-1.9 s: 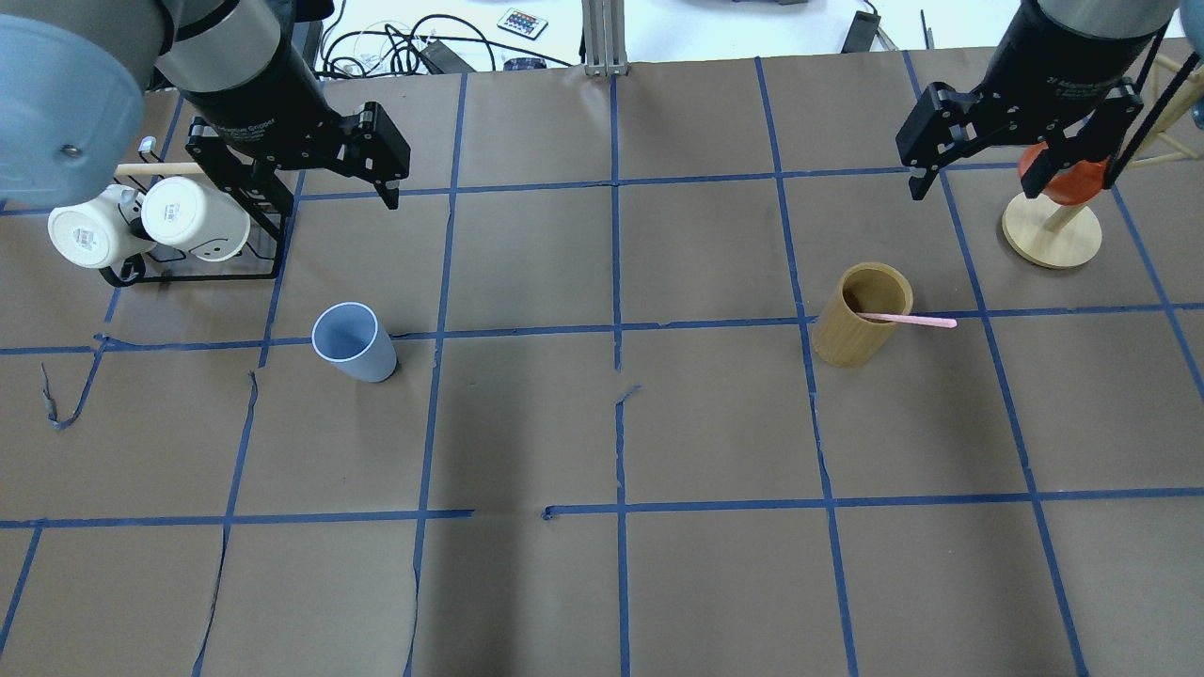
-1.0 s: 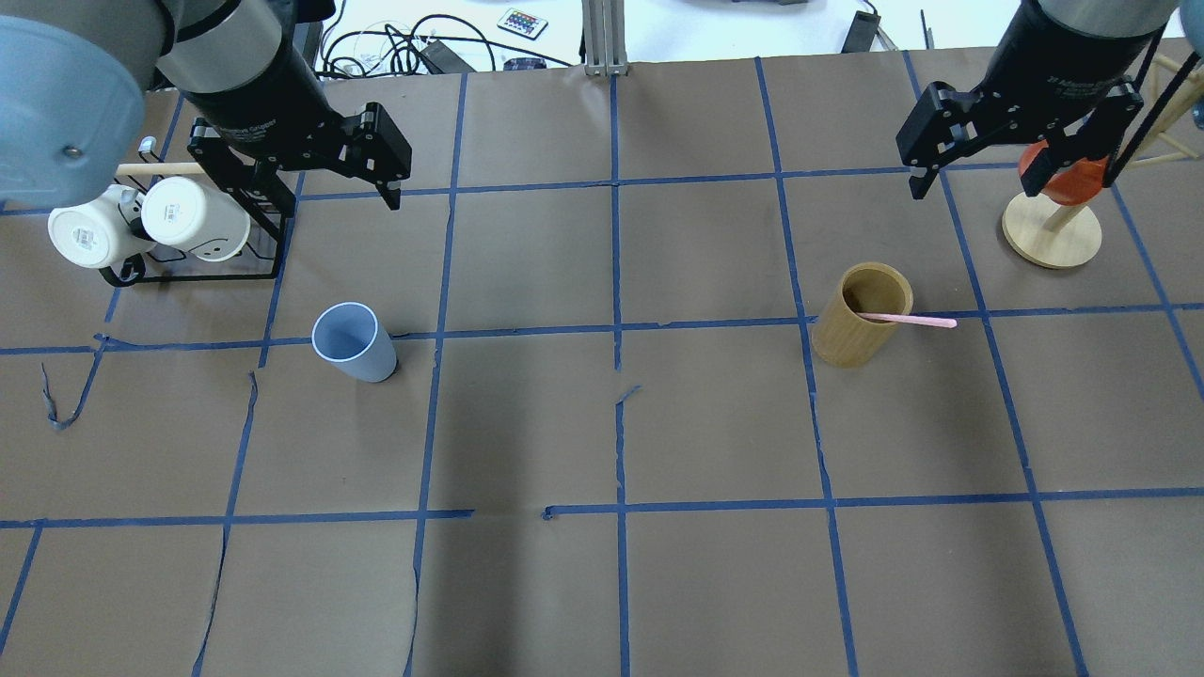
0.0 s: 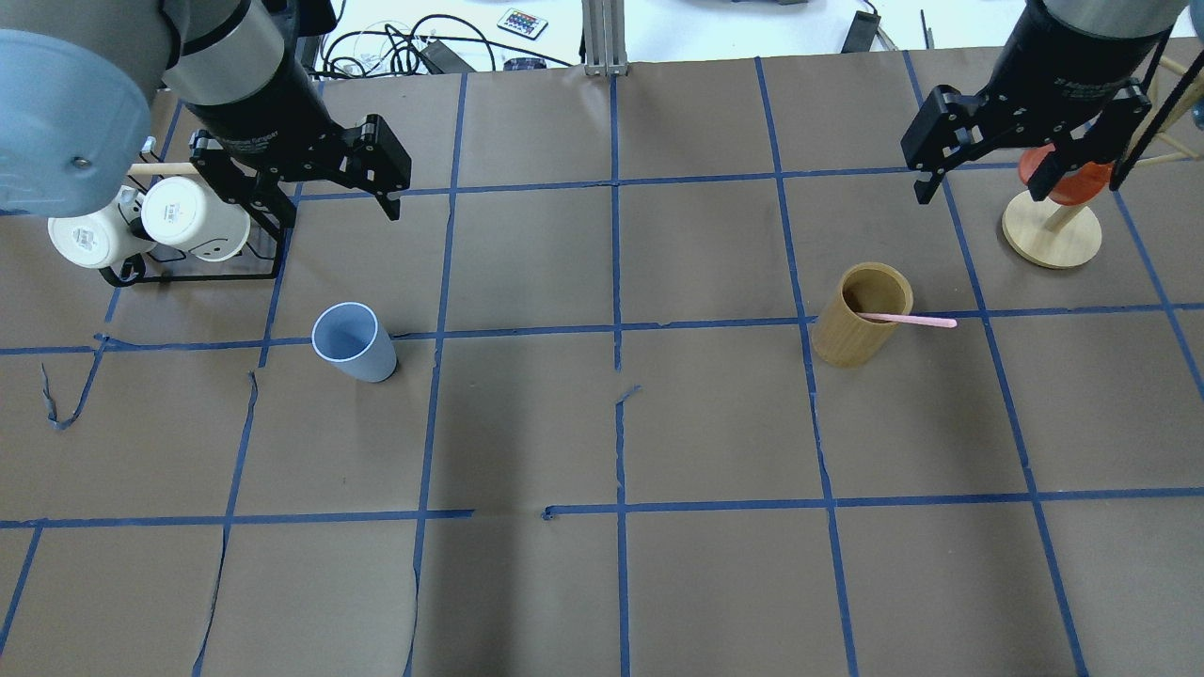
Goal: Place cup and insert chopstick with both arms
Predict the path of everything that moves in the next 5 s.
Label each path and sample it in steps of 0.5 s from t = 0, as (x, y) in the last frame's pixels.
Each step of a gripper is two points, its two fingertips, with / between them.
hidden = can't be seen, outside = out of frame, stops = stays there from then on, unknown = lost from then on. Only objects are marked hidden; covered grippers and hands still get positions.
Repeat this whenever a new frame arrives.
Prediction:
light blue cup: (354, 342) (354, 342) (354, 342) (354, 342) (354, 342) (354, 342) (354, 342) (420, 351) (487, 361) (548, 371) (581, 389)
pink chopstick: (903, 320) (903, 320) (903, 320) (903, 320) (903, 320) (903, 320) (903, 320) (904, 318) (904, 316) (906, 311) (912, 288)
robot's left gripper: (296, 219)/(391, 210) (300, 225)/(393, 220) (287, 256)/(374, 256) (246, 302)/(322, 303) (265, 317)/(334, 317) (280, 332)/(343, 333) (304, 345)/(343, 346) (327, 346)/(332, 346) (374, 336)/(378, 336) (509, 375)/(514, 374) (554, 402)/(559, 401)
robot's right gripper: (924, 195)/(1030, 192) (926, 195)/(1031, 192) (918, 195)/(1019, 188) (896, 239)/(985, 227) (881, 306)/(964, 298) (892, 333)/(966, 326) (898, 327)/(961, 321) (905, 326)/(956, 322) (920, 323)/(937, 322) (928, 314)/(936, 313) (954, 271)/(962, 270)

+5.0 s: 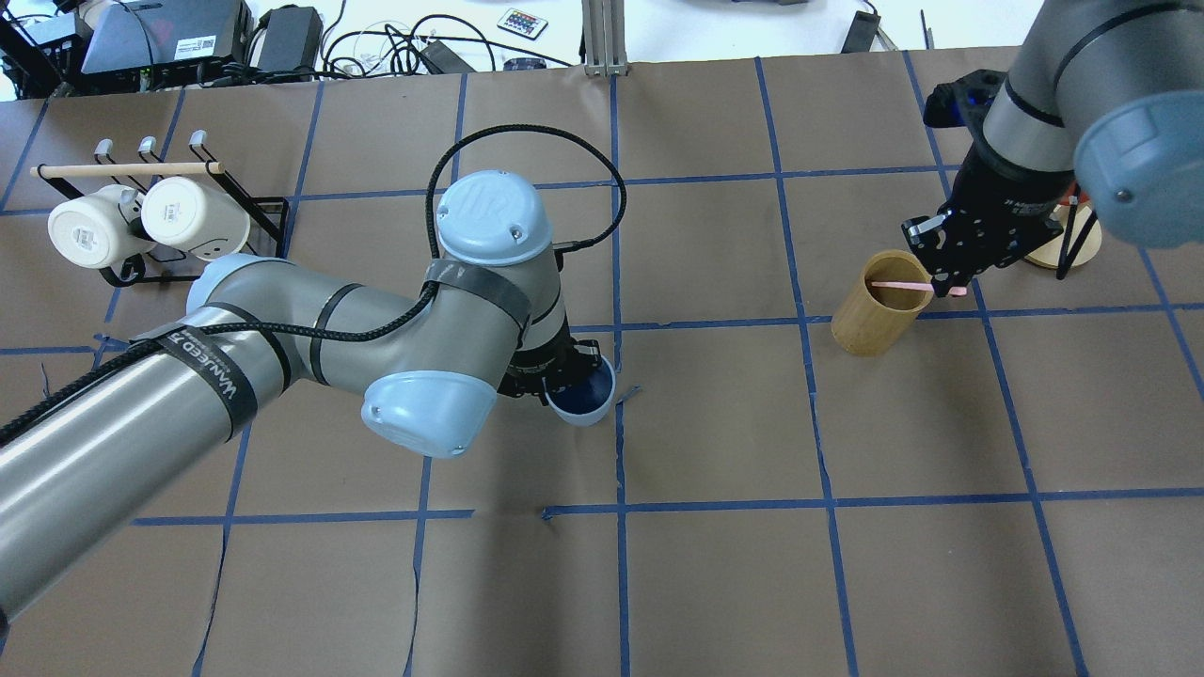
light blue cup: (581, 389) (596, 400) (605, 408) stops
pink chopstick: (912, 288) (909, 264) (897, 249) (864, 258) (837, 265) (767, 292) (644, 337) (595, 357) (585, 370) (592, 394) (594, 411)
robot's left gripper: (554, 402)/(559, 401) (566, 411)/(571, 410) (571, 414)/(576, 414) (571, 413)/(586, 410) (506, 340)/(581, 331) (355, 255)/(440, 260) (309, 243)/(399, 248) (307, 246)/(397, 251) stops
robot's right gripper: (954, 271)/(962, 270) (967, 242)/(976, 241) (918, 249)/(927, 248) (880, 259)/(889, 259) (845, 267)/(854, 267) (754, 304)/(763, 304) (633, 355)/(642, 355) (586, 383)/(594, 383) (582, 386)/(591, 387) (592, 409)/(601, 409) (596, 420)/(605, 421)

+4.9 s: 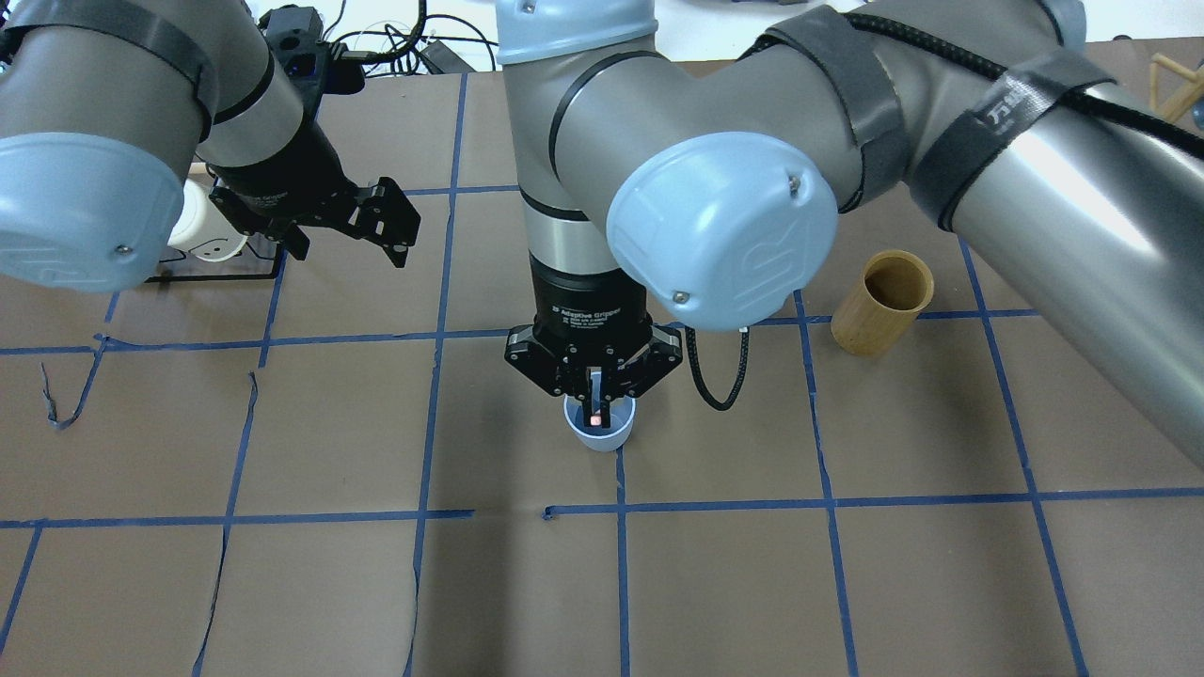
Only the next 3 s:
pink chopstick: (596, 406) (590, 423) (585, 434) stops
robot's right gripper: (596, 418)/(604, 418) (586, 421)/(614, 421) (575, 391)/(660, 393) (683, 299)/(786, 297) (856, 223)/(963, 223) (926, 206)/(1038, 206) (929, 199)/(1045, 200)

